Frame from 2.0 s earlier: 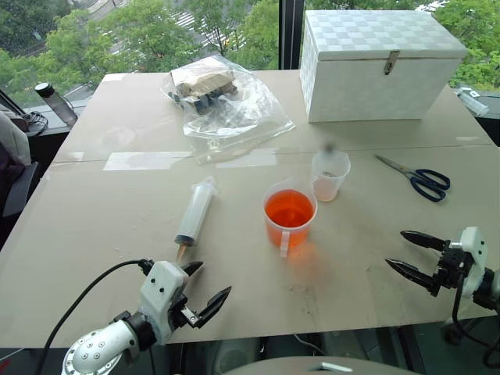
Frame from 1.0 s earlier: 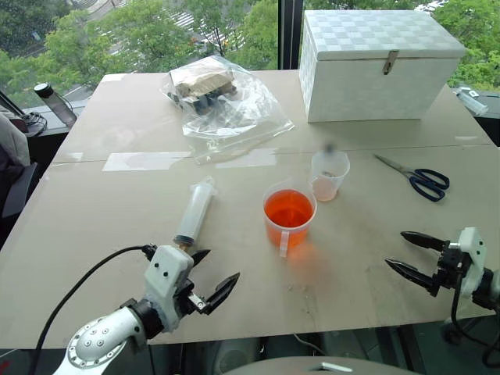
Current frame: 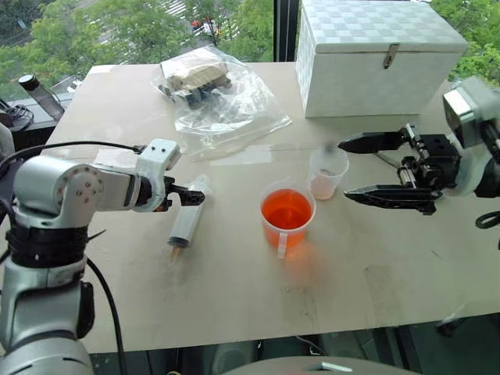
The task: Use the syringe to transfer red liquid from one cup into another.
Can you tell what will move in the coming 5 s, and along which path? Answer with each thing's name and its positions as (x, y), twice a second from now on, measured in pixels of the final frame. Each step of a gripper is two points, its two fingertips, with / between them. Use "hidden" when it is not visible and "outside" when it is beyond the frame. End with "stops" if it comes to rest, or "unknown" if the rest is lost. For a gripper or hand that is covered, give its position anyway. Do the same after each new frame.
clear plastic syringe: (195, 215) (193, 214) (191, 214) (199, 183) (234, 78) (277, 134) (290, 166) (290, 165) (288, 163) (287, 159) (288, 155)
left gripper: (188, 188)/(205, 198) (189, 194)/(205, 205) (190, 200)/(205, 212) (200, 176)/(212, 187) (237, 77)/(250, 88) (280, 138)/(293, 159) (290, 159)/(299, 185) (291, 159)/(301, 182) (290, 159)/(299, 181) (290, 157)/(299, 178) (290, 155)/(299, 177)
right gripper: (337, 145)/(344, 194) (334, 138)/(336, 189) (330, 131)/(328, 183) (333, 124)/(329, 175) (358, 98)/(348, 141) (384, 55)/(370, 90) (344, 73)/(330, 112) (312, 94)/(297, 138) (296, 113)/(294, 122) (293, 108)/(291, 116) (303, 97)/(299, 106)

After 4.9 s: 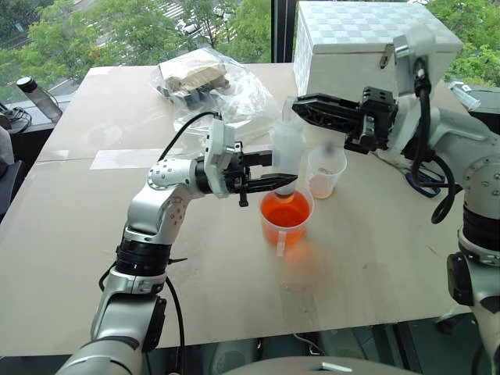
clear plastic syringe: (287, 155) (293, 154) (301, 137) (314, 94) (327, 90) (335, 97) (342, 103) (346, 109) (347, 114) (347, 119) (350, 105)
left gripper: (289, 155)/(298, 177) (294, 155)/(303, 177) (302, 142)/(311, 164) (316, 106)/(327, 128) (327, 96)/(338, 113) (334, 102)/(345, 119) (341, 108)/(352, 124) (345, 112)/(356, 128) (346, 114)/(356, 130) (347, 116)/(357, 132) (350, 103)/(360, 119)
right gripper: (295, 99)/(292, 107) (332, 88)/(324, 104) (365, 79)/(355, 100) (388, 62)/(376, 79) (402, 51)/(383, 65) (392, 43)/(373, 60) (383, 35)/(363, 54) (374, 40)/(359, 60) (371, 54)/(361, 70) (366, 69)/(361, 80) (392, 60)/(379, 74)

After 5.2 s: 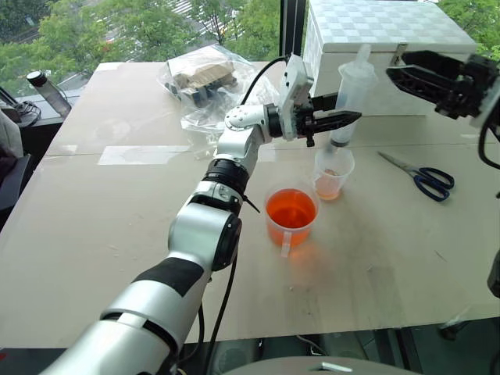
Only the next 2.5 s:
clear plastic syringe: (351, 100) (352, 100) (352, 101) (365, 124) (387, 160) (393, 198)
left gripper: (351, 98)/(362, 114) (352, 97)/(363, 114) (351, 94)/(367, 119) (310, 113)/(328, 141) (241, 148)/(260, 174) (184, 194)/(202, 216)
right gripper: (402, 56)/(386, 71) (374, 85)/(358, 101) (351, 86)/(335, 98) (358, 108)/(346, 115) (377, 142)/(367, 148) (380, 181)/(374, 185)

